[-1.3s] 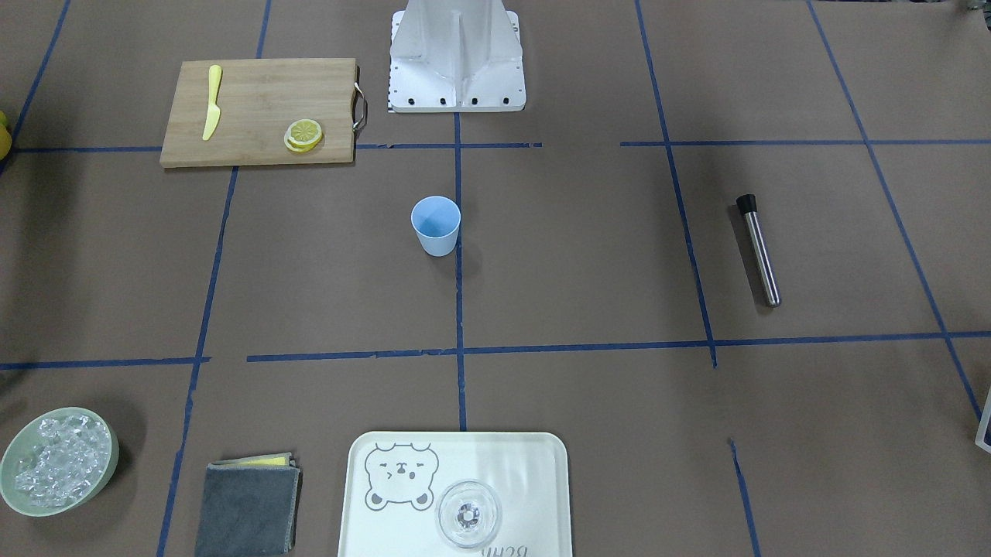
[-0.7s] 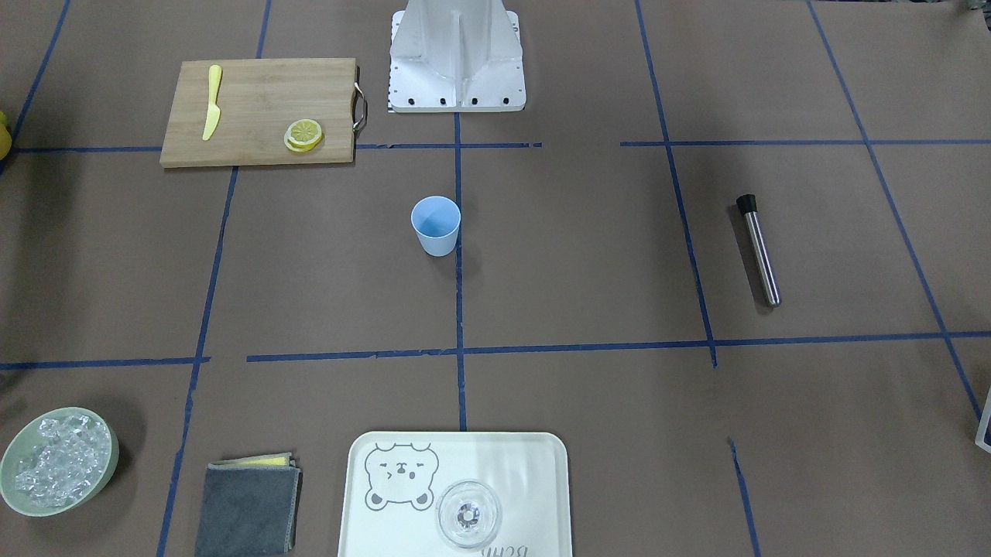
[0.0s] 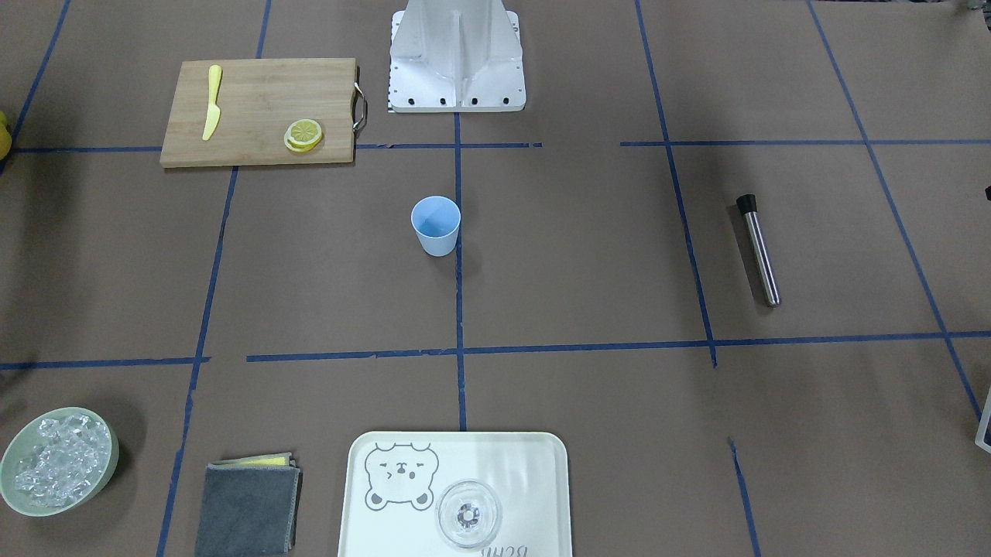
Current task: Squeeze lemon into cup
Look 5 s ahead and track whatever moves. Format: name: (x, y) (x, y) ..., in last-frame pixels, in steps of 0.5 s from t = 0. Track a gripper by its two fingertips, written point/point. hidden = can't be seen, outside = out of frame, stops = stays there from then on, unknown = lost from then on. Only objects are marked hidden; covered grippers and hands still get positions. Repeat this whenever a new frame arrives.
robot's left gripper: outside/(989, 198) (953, 229)/(902, 215) (935, 229)/(887, 219) stops
robot's right gripper: outside outside (64, 208)/(1, 218) (233, 173)/(180, 181) (309, 141)/(259, 147) (324, 133)/(276, 137) (328, 132)/(280, 135) (326, 134)/(279, 137) (324, 137)/(278, 140) (318, 139)/(285, 141) (310, 131)/(277, 133)

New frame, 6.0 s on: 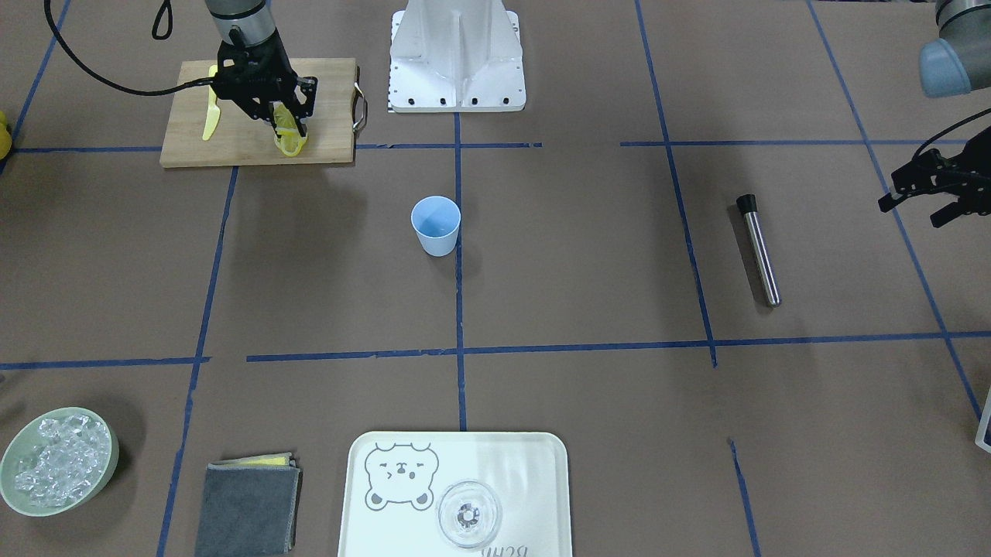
lemon slices: (286, 125) (286, 127) (300, 134) (348, 154) (396, 173) (418, 196) (434, 214) (437, 223) stops
robot's left gripper: (931, 223)/(882, 209) (931, 223)/(882, 208) (931, 221)/(883, 206) (932, 218)/(884, 203) (932, 217)/(884, 202) (932, 216)/(884, 202) (931, 215)/(883, 200) (931, 215)/(883, 200) (932, 215)/(883, 200) (914, 218)/(867, 206) (837, 241)/(790, 237)
robot's right gripper: (302, 135)/(282, 137) (301, 136)/(283, 137) (310, 136)/(292, 137) (358, 140)/(340, 140) (409, 177)/(389, 177) (443, 209)/(425, 208) (446, 215)/(423, 214) (452, 211)/(418, 209) (456, 209)/(414, 207) (431, 195)/(377, 194) (313, 183)/(252, 183)

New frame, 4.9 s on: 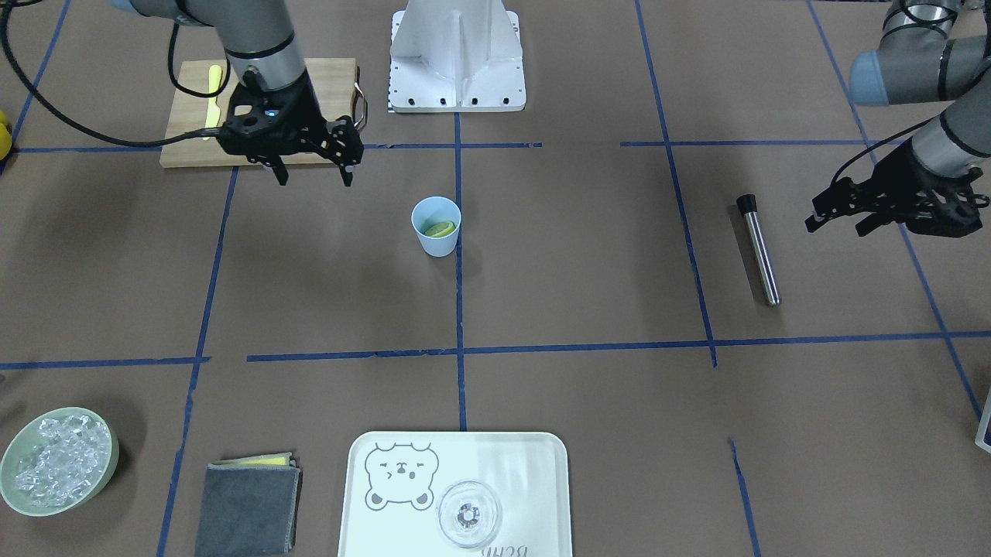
steel muddler with black tip: (759, 249) (759, 249) (759, 249) (759, 249) (759, 249) (753, 246) (740, 240) (727, 233) (641, 225) (556, 200) (500, 172)
robot's left gripper: (859, 232)/(812, 227) (805, 258)/(758, 256) (793, 269)/(752, 267) (784, 273)/(746, 271) (777, 274)/(748, 272) (769, 274)/(752, 273) (759, 268)/(743, 266) (739, 256)/(722, 252) (651, 252)/(632, 247) (564, 227)/(542, 221) (510, 184)/(486, 175)
robot's right gripper: (352, 184)/(293, 183) (256, 186)/(192, 187) (246, 188)/(182, 188) (247, 189)/(183, 189) (247, 190)/(183, 190) (247, 191)/(183, 191) (248, 191)/(184, 191) (244, 192)/(179, 191) (232, 194)/(167, 193) (212, 194)/(146, 192) (182, 195)/(114, 194)

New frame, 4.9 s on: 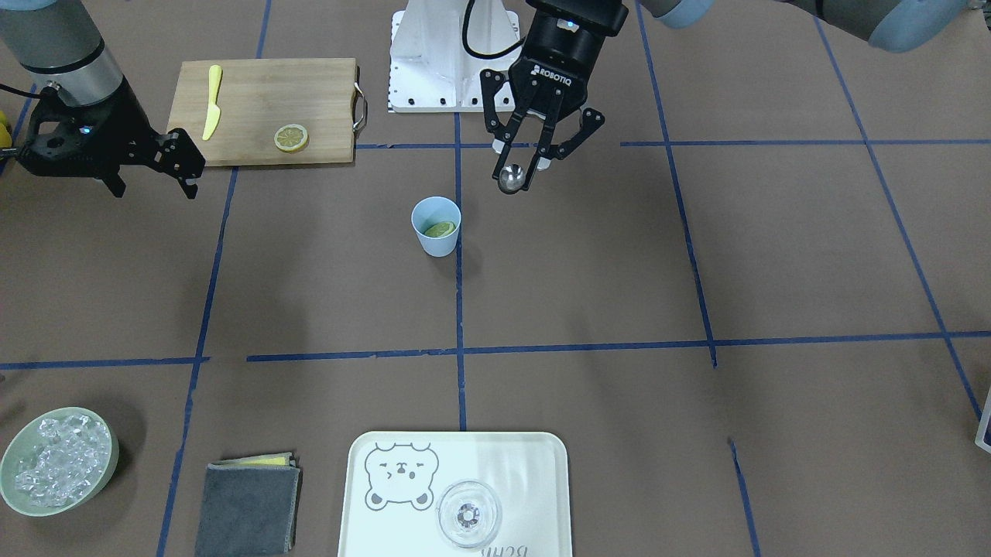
steel muddler with black tip: (514, 170) (476, 180) (452, 194) (438, 207) (436, 216) (434, 222) (427, 204) (419, 187) (445, 196) (524, 227) (622, 266)
robot's left gripper: (524, 192)/(500, 183) (481, 184)/(459, 175) (458, 196)/(437, 188) (441, 213)/(421, 206) (439, 221)/(420, 214) (440, 233)/(422, 227) (435, 231)/(417, 225) (421, 199)/(402, 192) (439, 191)/(418, 183) (550, 272)/(530, 265) (675, 318)/(655, 313)
robot's right gripper: (192, 195)/(125, 193) (159, 196)/(90, 194) (151, 196)/(82, 194) (151, 195)/(81, 193) (151, 198)/(82, 195) (152, 199)/(82, 197) (152, 200)/(83, 197) (153, 200)/(83, 197) (151, 198)/(82, 196) stops

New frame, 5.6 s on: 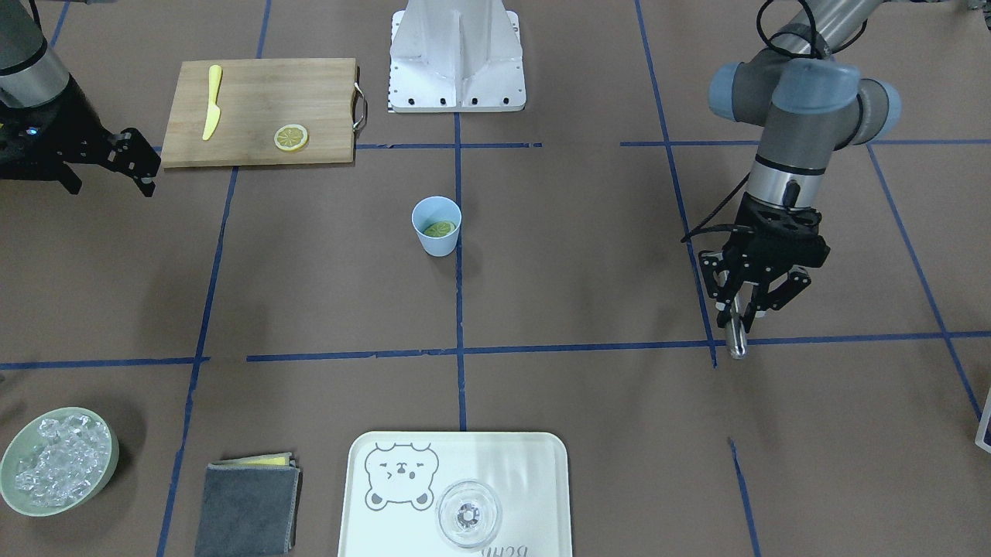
steel muddler with black tip: (734, 309) (758, 274) (767, 264) (767, 273) (764, 273) stops
robot's left gripper: (757, 322)/(737, 319) (772, 288)/(756, 287) (782, 284)/(766, 285) (781, 296)/(765, 297) (772, 298)/(756, 298) (771, 296)/(756, 297) (773, 296)/(754, 296) (788, 288)/(737, 287) (876, 285)/(815, 275) outside/(985, 246) outside
robot's right gripper: (148, 192)/(80, 189) (149, 191)/(81, 189) (149, 190)/(81, 188) (150, 190)/(82, 188) (151, 190)/(82, 188) (150, 192)/(82, 189) (150, 193)/(82, 190) (144, 195)/(75, 192) (64, 224)/outside outside outside

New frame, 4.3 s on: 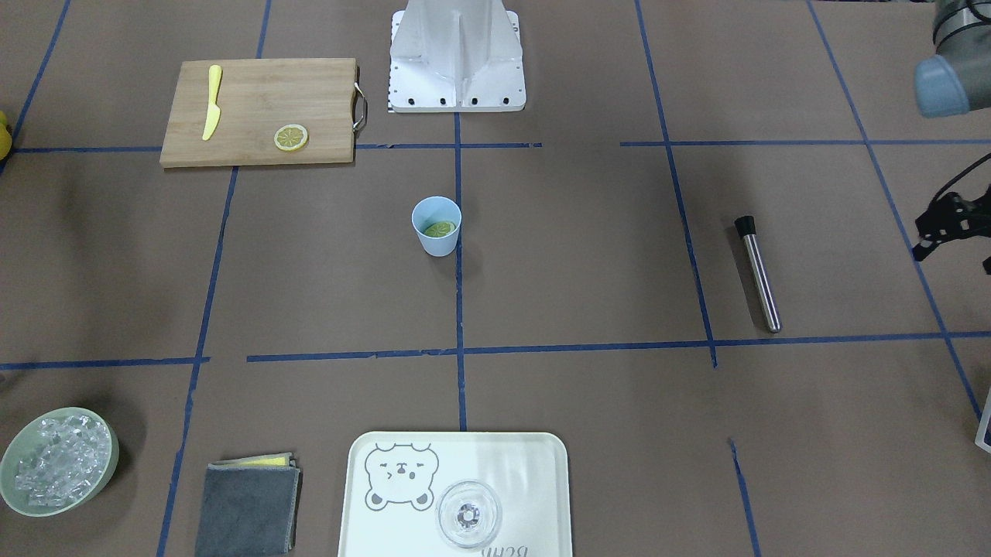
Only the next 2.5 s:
robot's left gripper: (977, 272)/(912, 259) outside outside outside outside outside

